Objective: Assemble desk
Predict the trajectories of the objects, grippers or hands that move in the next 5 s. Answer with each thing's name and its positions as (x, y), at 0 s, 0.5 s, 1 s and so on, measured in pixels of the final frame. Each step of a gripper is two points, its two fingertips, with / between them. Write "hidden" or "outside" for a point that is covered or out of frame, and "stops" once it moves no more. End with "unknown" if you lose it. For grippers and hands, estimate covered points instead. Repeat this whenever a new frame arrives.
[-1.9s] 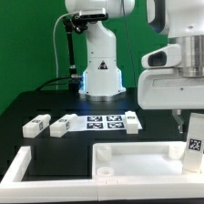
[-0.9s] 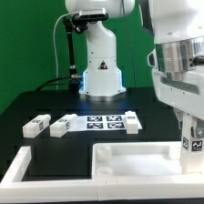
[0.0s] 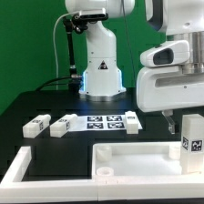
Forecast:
white desk leg with tags: (193, 145) (193, 145) (192, 145) (192, 146) (192, 146) (192, 146) (192, 146) (191, 146) (190, 146) (188, 146) (184, 145)
white desk top with corner sockets: (149, 163) (149, 163) (149, 163) (149, 163) (149, 163) (149, 163) (149, 163) (148, 163) (147, 163) (146, 162) (141, 162)
gripper: (180, 132)/outside (186, 131)/outside (184, 131)/(200, 133) (187, 129)/(196, 133) (188, 129)/(196, 134) (178, 128)/outside (178, 131)/outside (188, 130)/outside (184, 129)/(197, 132) (185, 127)/(193, 132) (201, 129)/(199, 134)

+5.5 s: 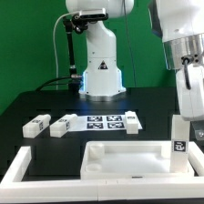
gripper: outside/(202, 136) outside outside outside (198, 95)/outside (177, 107)/(202, 106) (167, 113)/(197, 111) (146, 118)/(176, 116) (141, 119)/(170, 117) (127, 120)/(154, 119) (128, 123)/(154, 121)

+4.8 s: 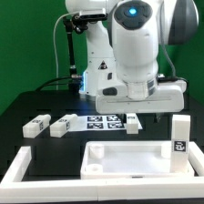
white desk leg with tags: (131, 122) (131, 122) (131, 122) (131, 122) (131, 122) (132, 122) (133, 119) (130, 111) (124, 102) (116, 100) (108, 98)
gripper: (127, 121)/(153, 120) (127, 122)/(152, 120) (124, 121)/(149, 119) (123, 121)/(148, 120) (122, 123)/(146, 122) (126, 123)/(141, 123) (128, 123)/(138, 123) (125, 107)/(136, 107) (121, 103)/(132, 101) (107, 89)/(121, 87) (102, 92)/(117, 91)

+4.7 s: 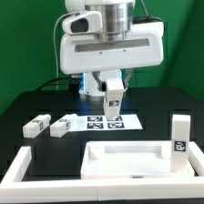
white desk leg with tags: (113, 99) (104, 97) (81, 100) (82, 103) (86, 106) (85, 112) (85, 128) (91, 135) (93, 143) (92, 145) (91, 145)
gripper: (106, 91)/(120, 89) (96, 86)/(111, 84) (76, 83)/(92, 84) (68, 92)/(84, 92) (77, 91)/(93, 90) (76, 94)/(92, 94) (76, 112)/(93, 112) (84, 120)/(100, 119) (85, 127)/(101, 127) (84, 129)/(100, 130) (74, 129)/(109, 130)

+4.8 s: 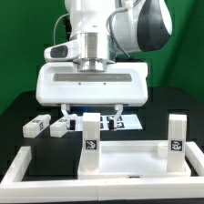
white desk leg with tags: (177, 144) (177, 144) (177, 144) (178, 145) (182, 146) (190, 146) (192, 145) stops
white desk leg with tags: (91, 145) (91, 145) (91, 145) (91, 145) (92, 144) (97, 144) (105, 144) stops
white desk top with corner sockets: (134, 160) (134, 160) (134, 160) (135, 161) (139, 162) (147, 163) (149, 163) stops
gripper: (76, 129)/(107, 130) (73, 129)/(109, 130) (76, 127)/(113, 125) (70, 131)/(106, 129) (81, 130)/(96, 130) (91, 130)/(102, 132) (106, 129)/(108, 133) (105, 126)/(118, 132) (97, 126)/(128, 130) (94, 129)/(125, 129) (100, 128)/(113, 131)

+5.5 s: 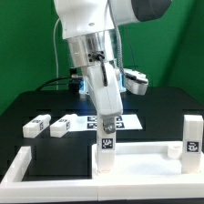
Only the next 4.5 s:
white desk leg with tags: (106, 144) (104, 145) (103, 145) (103, 146) (104, 144) (104, 143) (104, 144) stops
gripper: (108, 126)/(110, 131) (98, 128)/(113, 133) (88, 130)/(119, 131) (94, 130)/(115, 131) (102, 127)/(112, 131) (111, 126)/(110, 132) (108, 126)/(117, 133) (99, 128)/(126, 132) (87, 128)/(118, 128) (96, 127)/(110, 129)

